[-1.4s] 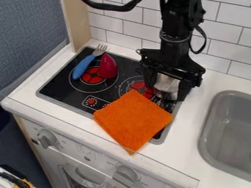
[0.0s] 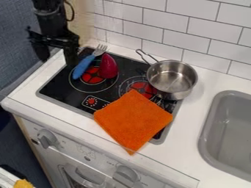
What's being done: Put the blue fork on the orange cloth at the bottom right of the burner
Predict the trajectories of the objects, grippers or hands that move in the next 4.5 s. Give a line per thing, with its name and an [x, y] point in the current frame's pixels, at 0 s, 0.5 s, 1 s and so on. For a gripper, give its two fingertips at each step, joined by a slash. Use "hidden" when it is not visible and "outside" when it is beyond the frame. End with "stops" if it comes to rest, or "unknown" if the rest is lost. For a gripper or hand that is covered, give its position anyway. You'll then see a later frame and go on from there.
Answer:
blue-handled fork: [88, 62] [88, 62] [87, 61] [85, 63] [85, 54] [108, 65] [140, 102] [129, 107] [122, 115] [122, 115]
black robot gripper: [44, 61]/[71, 66] [56, 70]/[81, 70] [67, 69]/[87, 72] [71, 70]/[88, 74] [71, 62]/[87, 66] [94, 74]/[112, 78] [125, 113]/[145, 118] [114, 117]/[134, 122] [101, 117]/[133, 124] [96, 112]/[131, 118]

